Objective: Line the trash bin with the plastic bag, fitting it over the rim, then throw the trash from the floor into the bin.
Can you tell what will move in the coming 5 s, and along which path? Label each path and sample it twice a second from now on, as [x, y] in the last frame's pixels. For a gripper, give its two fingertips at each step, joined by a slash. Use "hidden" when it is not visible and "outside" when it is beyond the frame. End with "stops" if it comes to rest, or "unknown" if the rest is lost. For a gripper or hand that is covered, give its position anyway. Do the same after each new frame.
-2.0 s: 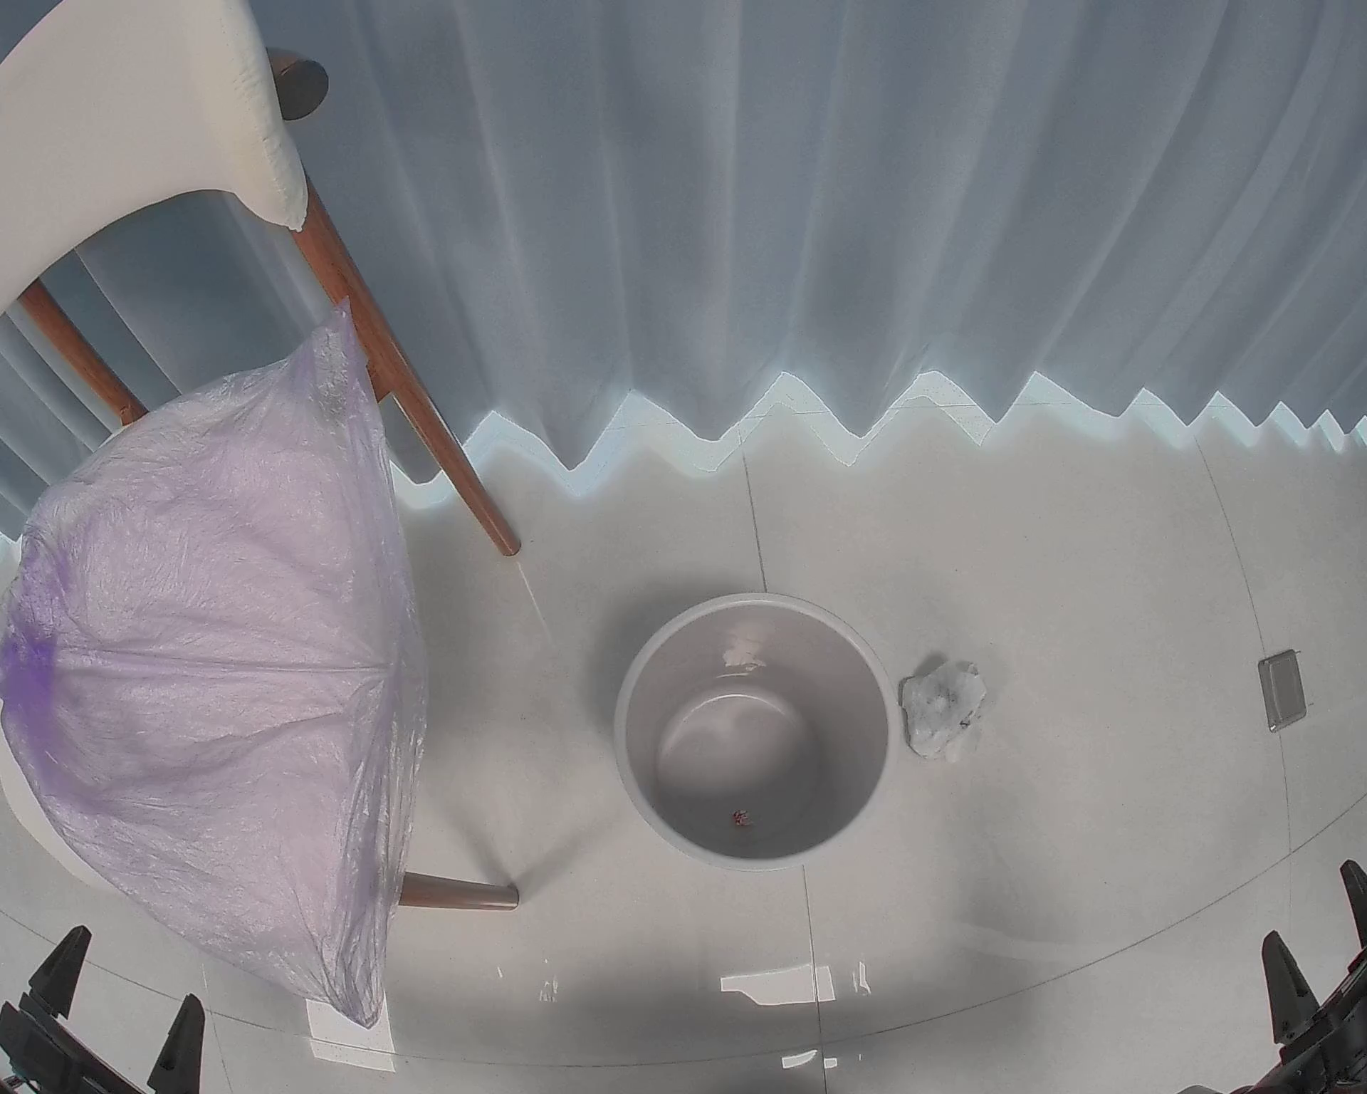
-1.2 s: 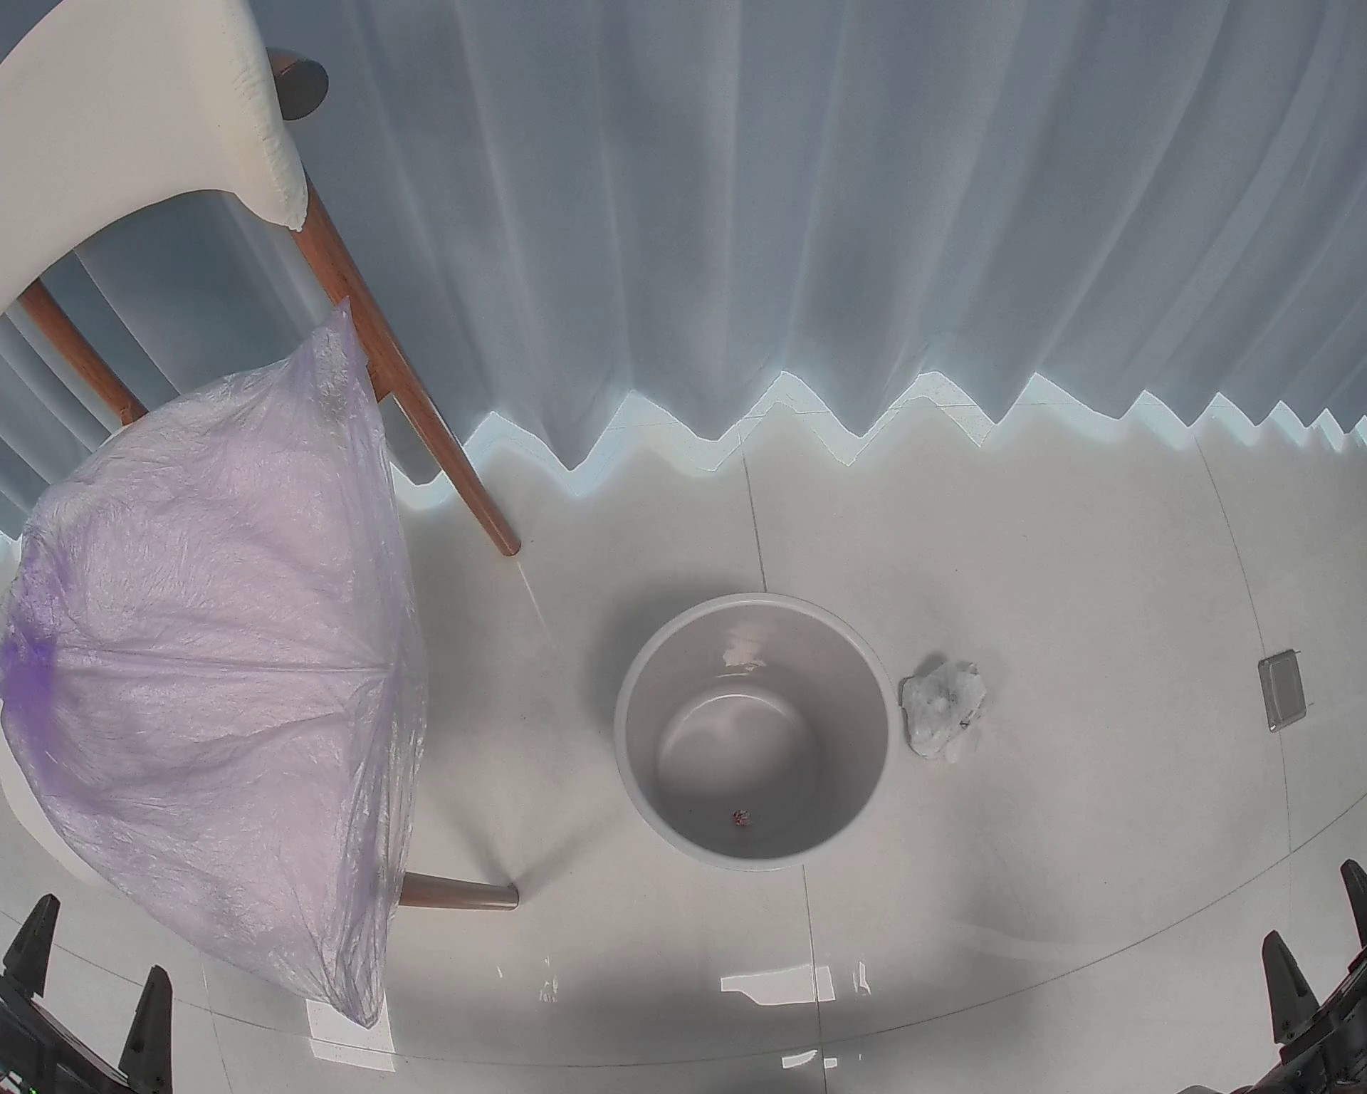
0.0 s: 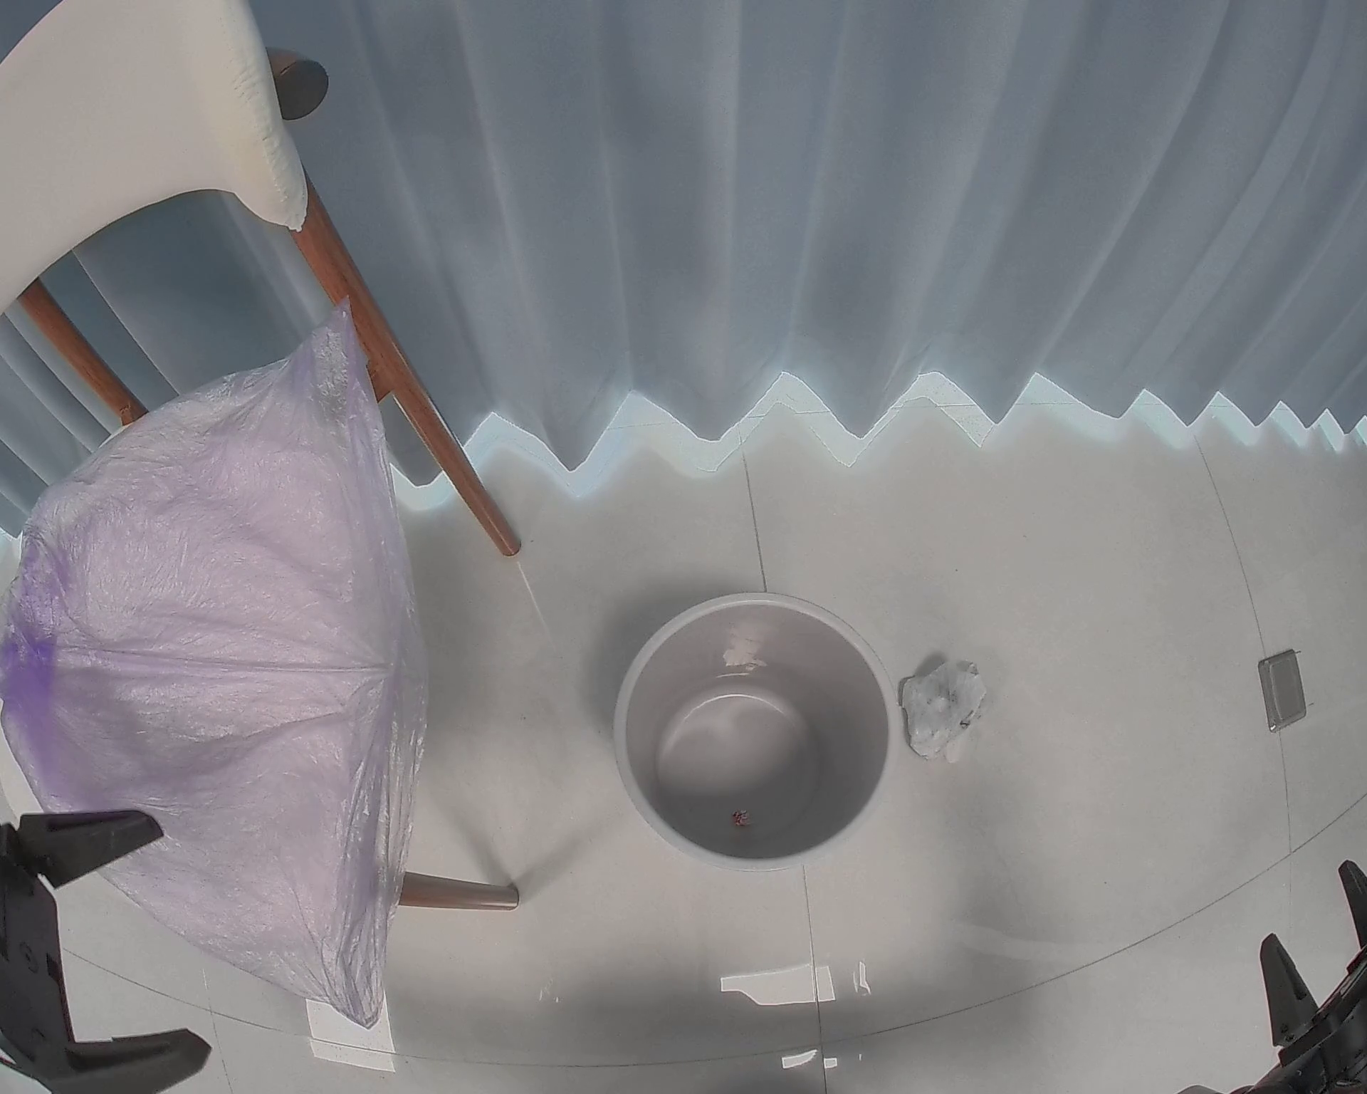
purple plastic bag: [231, 671] [231, 671] [231, 671] [231, 671] [231, 671] [231, 671] [231, 671] [227, 671] [214, 664] [263, 666] [399, 667]
robot's left gripper: [152, 825]/[193, 1037] [305, 697]/[348, 950] [360, 628]/[500, 809] [253, 538]/[433, 631] [310, 506]/[471, 616] [327, 540]/[462, 647] [331, 564]/[459, 673] [335, 608]/[424, 685] [344, 636]/[350, 641] [396, 643]/[404, 647] [577, 572]/[585, 577]

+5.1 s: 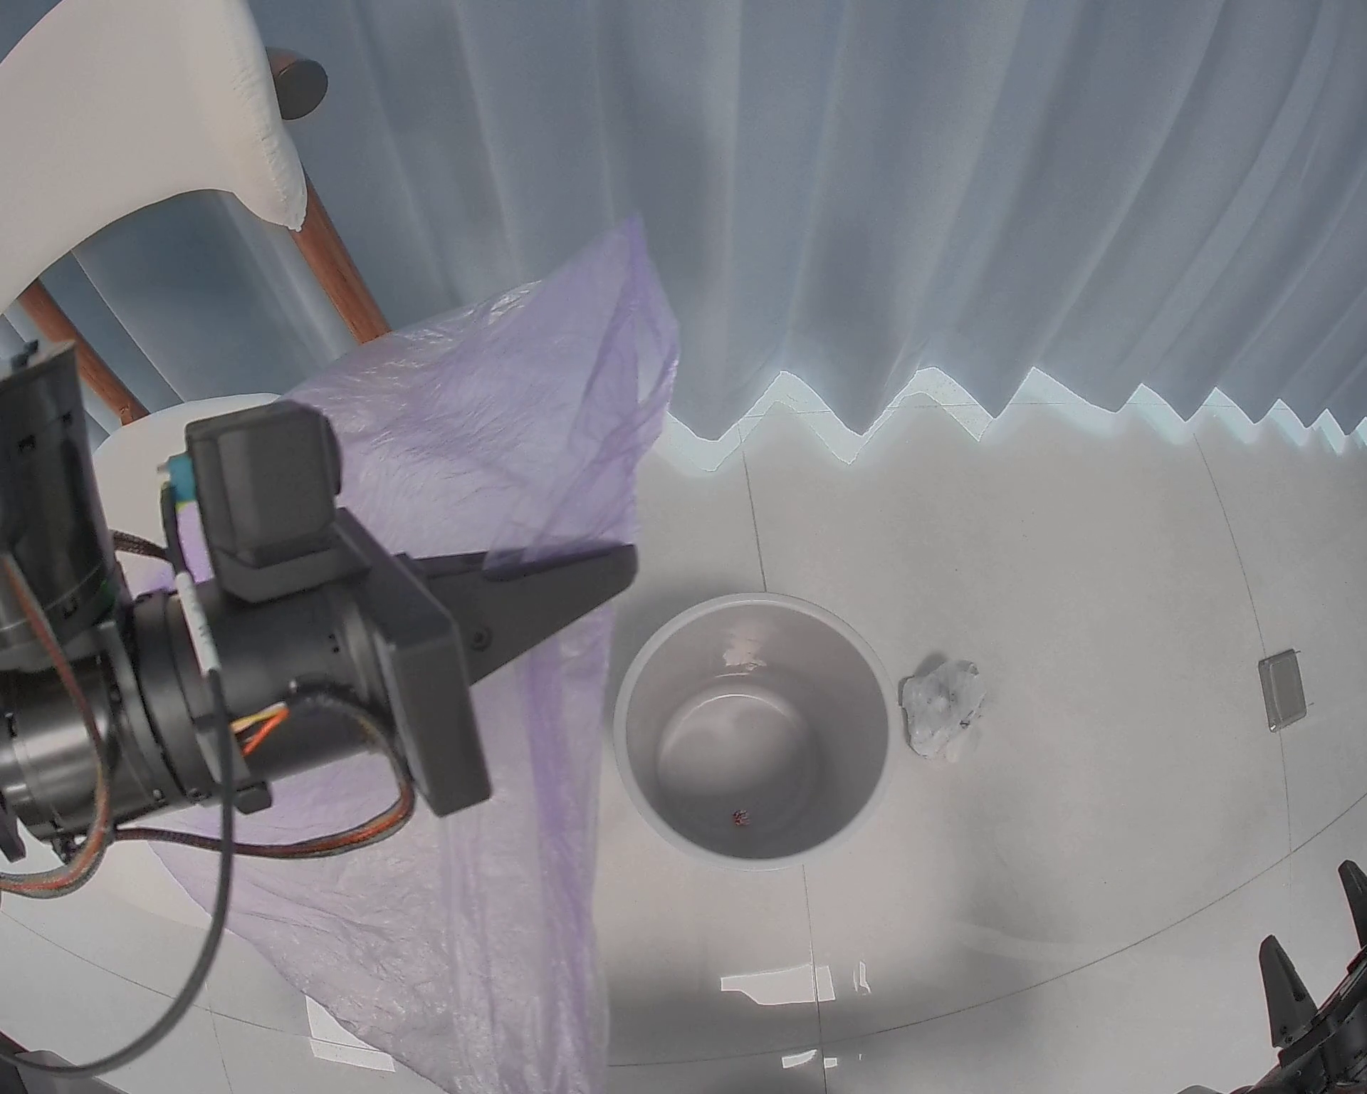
purple plastic bag: [429, 667] [582, 686] [697, 718] [782, 726] [846, 669] [816, 682] [797, 671] [781, 632] [791, 657] [787, 679] [752, 673]
robot's left gripper: [624, 558]/[632, 562] [851, 588]/[860, 593] [966, 675]/[976, 681] [1033, 686]/[1043, 692] [1031, 693]/[1040, 698] [842, 713]/[850, 718] [749, 605]/[757, 609] [711, 524]/[718, 527] [716, 561]/[722, 564] [712, 556]/[718, 559] [659, 554]/[666, 557]

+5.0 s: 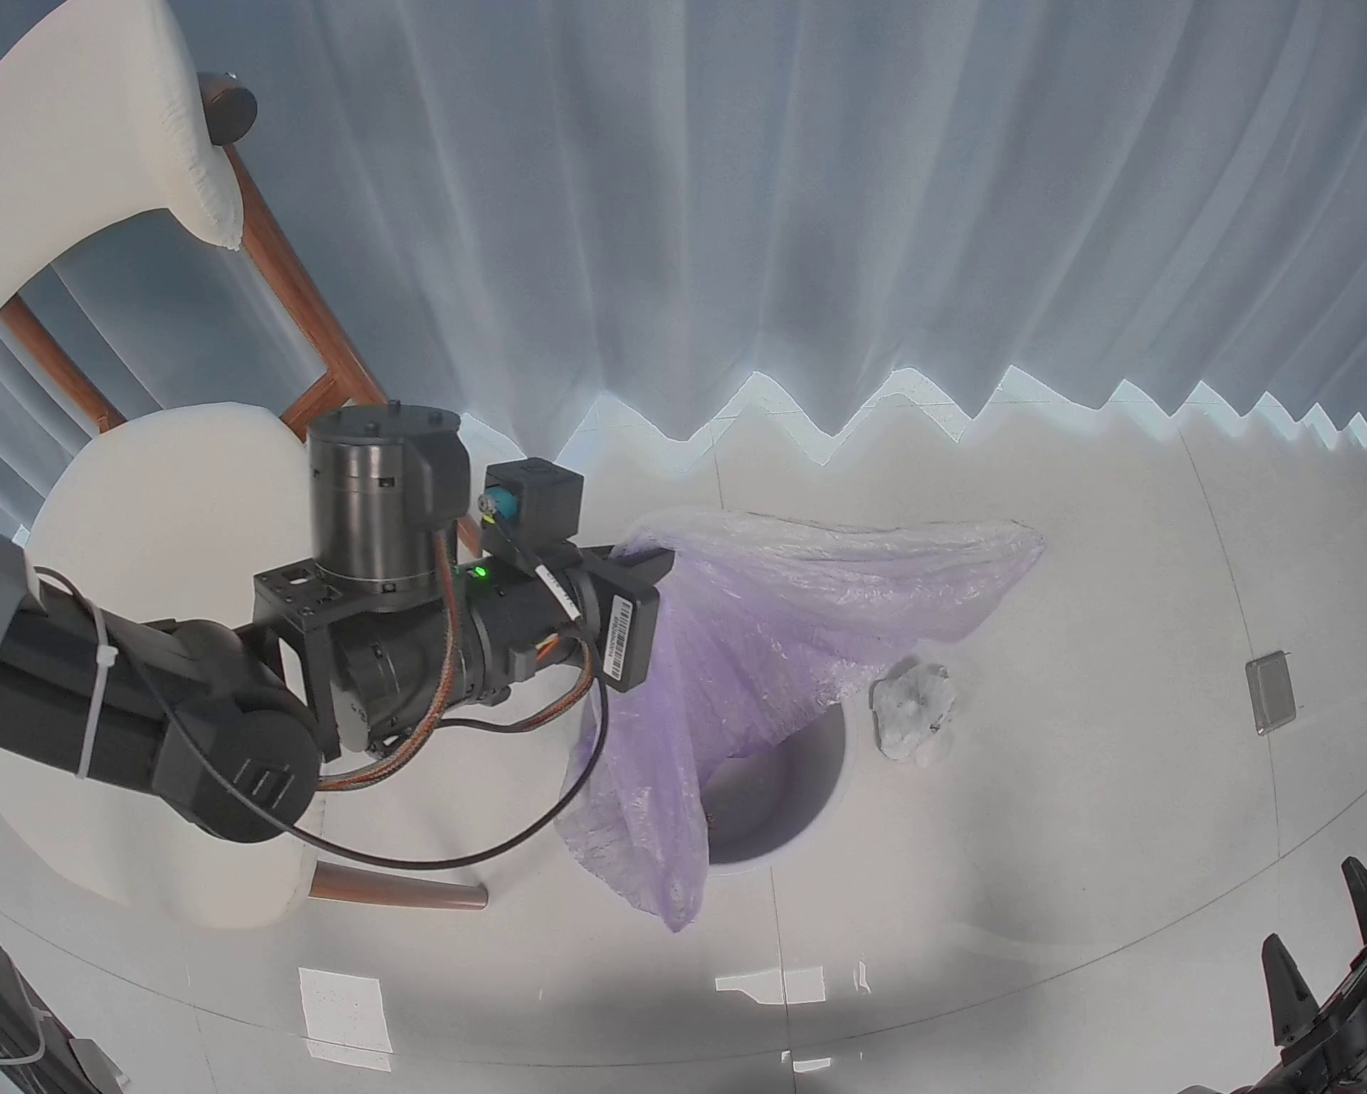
purple plastic bag: [752, 673] [712, 639] [663, 640] [635, 635] [638, 646] [657, 679] [658, 716] [650, 748] [674, 720] [724, 661] [749, 663]
robot's left gripper: [659, 554]/[666, 557] [616, 530]/[622, 532] [552, 554]/[559, 557] [534, 555]/[540, 558] [549, 568]/[556, 573] [603, 623]/[608, 630] [586, 611]/[592, 616] [584, 597]/[589, 603] [607, 558]/[613, 564] [699, 531]/[705, 536] [773, 528]/[778, 532]
robot's right gripper: [1267, 946]/[1340, 871] [1284, 845]/[1328, 789] [1110, 750]/[1172, 734] [971, 682]/[1048, 668] [932, 598]/[937, 597] [884, 564]/[888, 563] [805, 634]/[809, 632] [670, 825]/[675, 820] [758, 824]/[763, 821] [815, 913]/[820, 908] [644, 1037]/[649, 1030]

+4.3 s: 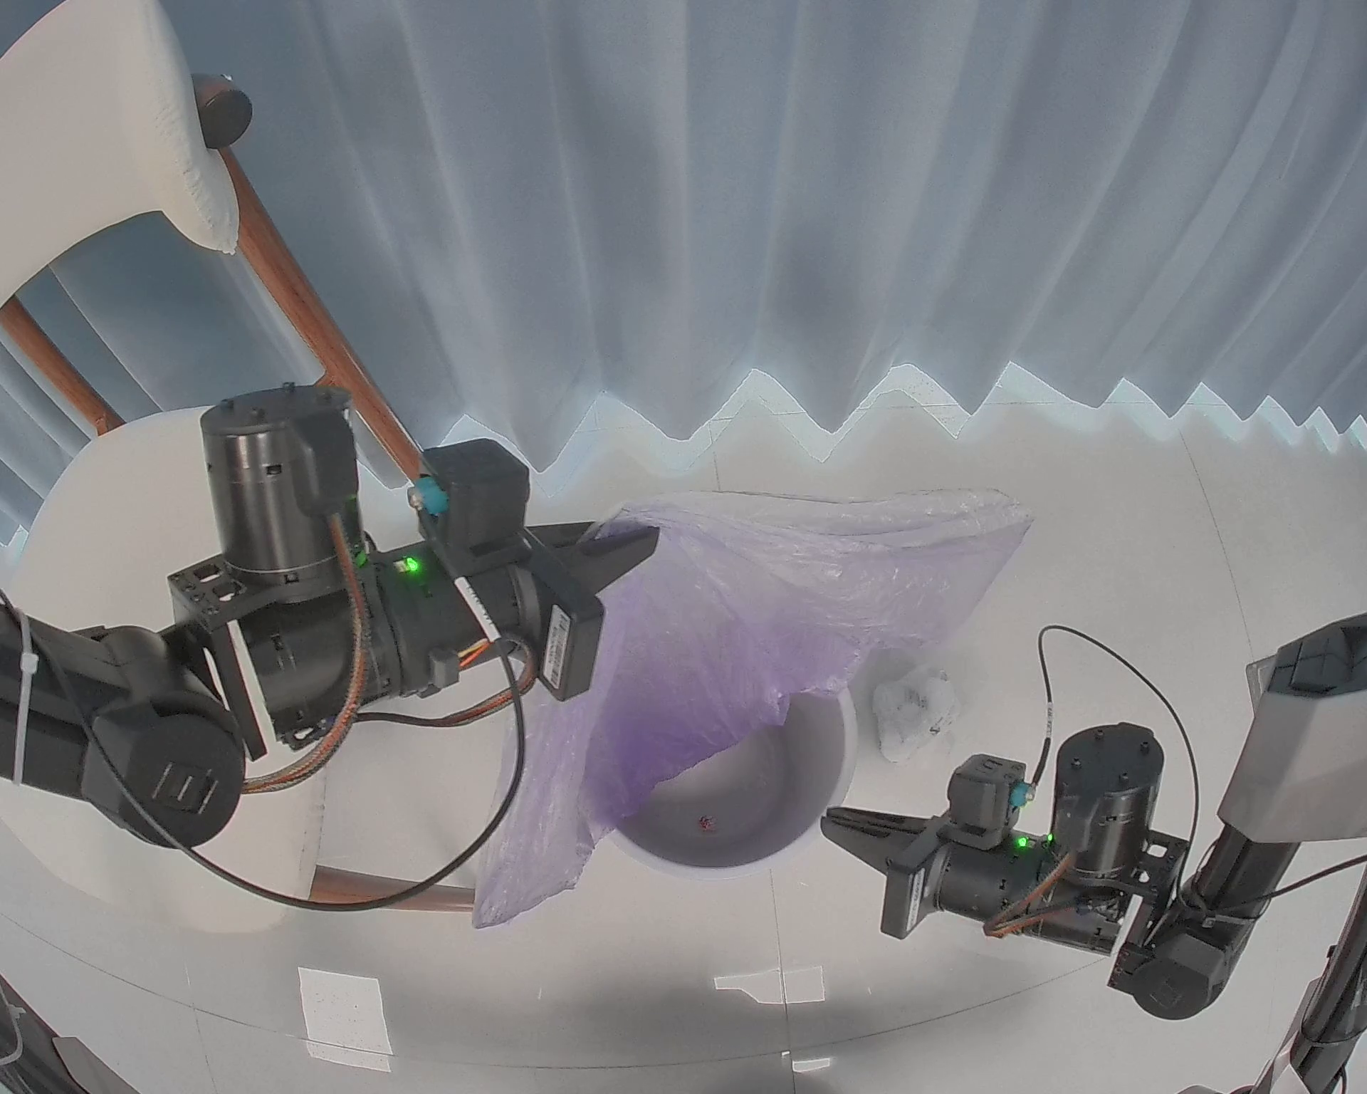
purple plastic bag: [713, 660] [739, 662] [764, 664] [781, 664] [783, 663] [786, 662] [772, 670] [771, 701] [778, 731] stops
robot's left gripper: [646, 533]/[652, 538] [763, 523]/[770, 527] [761, 522]/[767, 526] [738, 506]/[745, 509] [743, 516]/[749, 520] [730, 562]/[735, 565] [683, 575]/[689, 579] [700, 630]/[705, 634] [705, 689]/[709, 693] [723, 713]/[727, 718] [724, 715]/[729, 721]
robot's right gripper: [825, 832]/[830, 828] [729, 1018]/[733, 1012] [510, 954]/[516, 950] [574, 797]/[581, 796] [704, 682]/[709, 682] [645, 828]/[651, 826] [637, 1000]/[642, 995] [849, 903]/[854, 901] [921, 770]/[978, 811] [935, 651]/[1002, 726] [889, 662]/[962, 729]

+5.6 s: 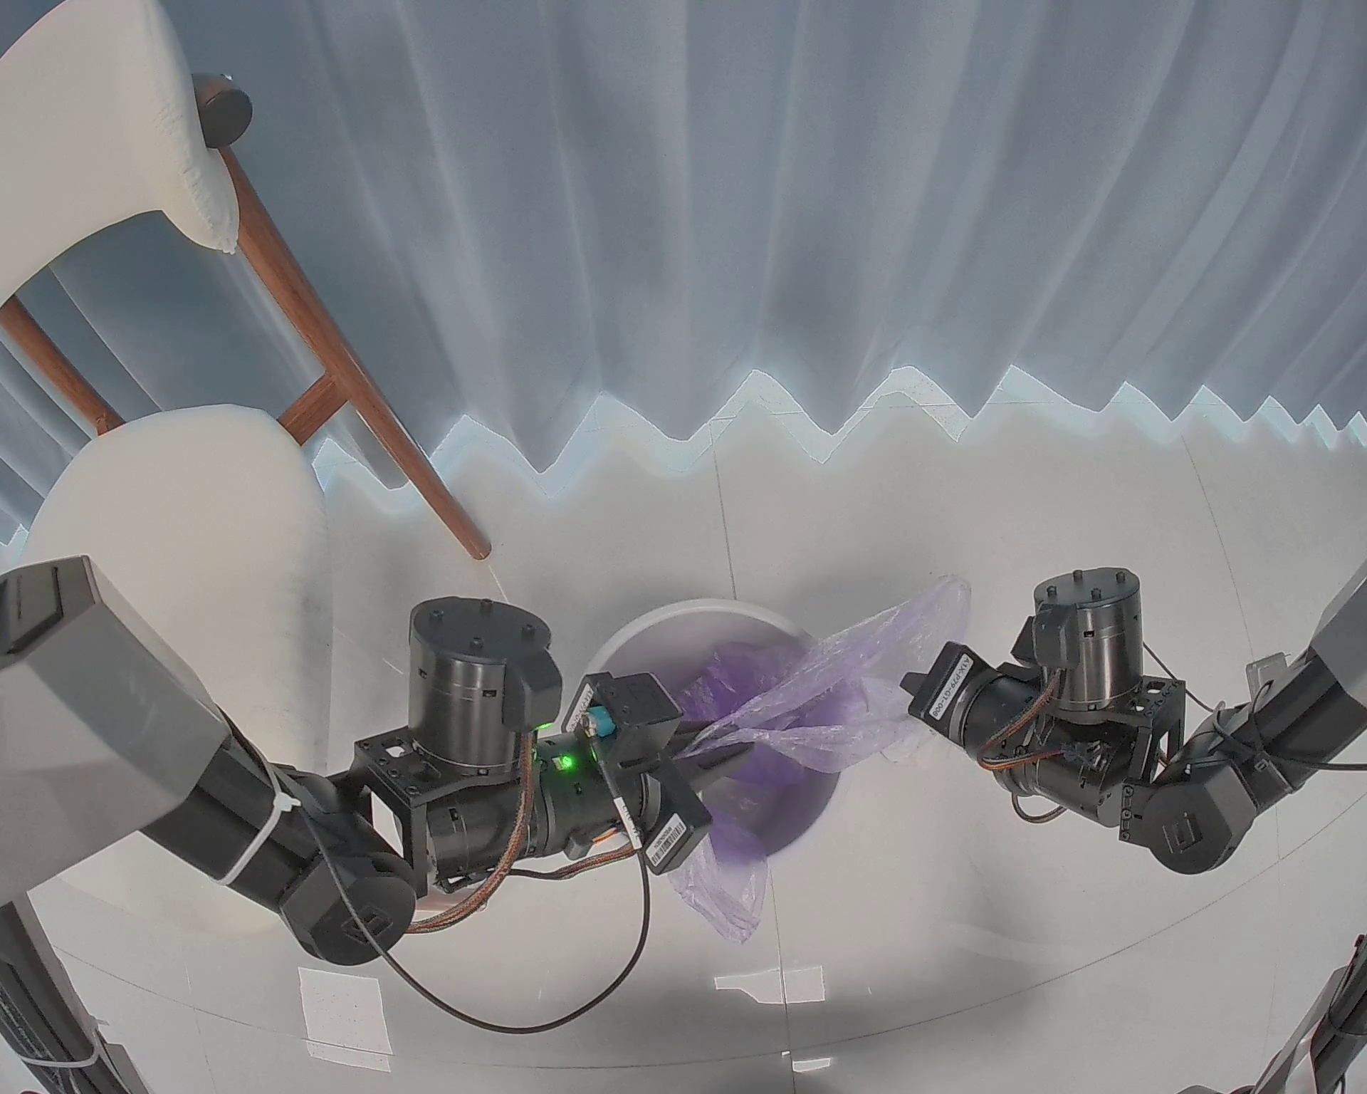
purple plastic bag: [788, 741] [767, 724] [763, 721] [759, 718] [756, 716] [756, 714] [755, 702] [761, 679] [774, 652] [786, 626] [780, 613]
robot's left gripper: [732, 730]/[745, 746] [605, 684]/[705, 795] [563, 707]/[680, 771] [547, 727]/[661, 780] [555, 749]/[664, 799] [563, 718]/[672, 761] [617, 741]/[622, 744] [618, 639]/[624, 639] [661, 497]/[666, 494] [693, 529]/[697, 526] [649, 547]/[653, 544]
robot's right gripper: [906, 689]/[911, 693] [906, 667]/[911, 669] [912, 658]/[916, 660] [919, 653]/[923, 655] [922, 646]/[926, 648] [924, 642]/[929, 644] [923, 638]/[928, 640] [937, 588]/[941, 590] [933, 575]/[937, 577] [937, 572]/[941, 574] [951, 599]/[955, 602]

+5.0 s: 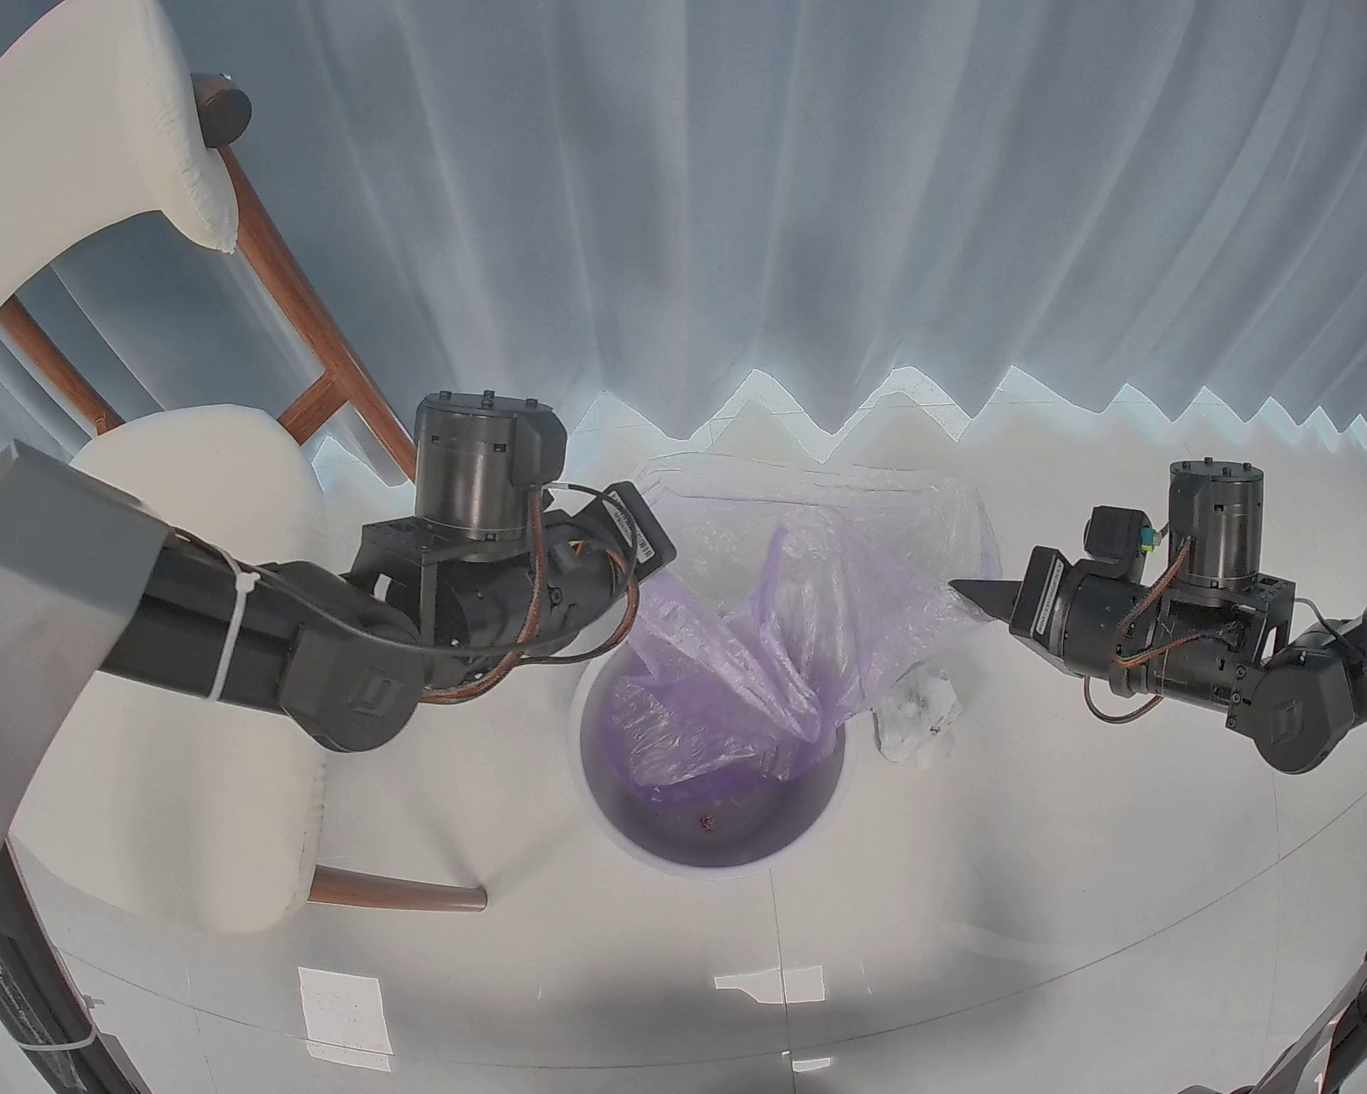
purple plastic bag: [780, 613] [769, 641] [758, 670] [750, 677] [734, 649] [732, 663] stops
robot's left gripper: [649, 547]/[653, 544] [618, 635]/[623, 634] [598, 730]/[603, 730] [608, 685]/[613, 684] [587, 659]/[592, 658] [585, 662]/[590, 661] [583, 637]/[588, 636] [559, 653]/[565, 651] [557, 654]/[562, 652] [560, 645]/[565, 643] [562, 638]/[567, 636]
robot's right gripper: [951, 599]/[955, 602] [963, 655]/[967, 656] [928, 686]/[932, 687] [902, 626]/[906, 628] [885, 580]/[888, 582] [878, 624]/[881, 625] [874, 616]/[878, 618] [876, 628]/[880, 629] [871, 620]/[920, 639] [902, 576]/[957, 635] [767, 598]/[845, 655]

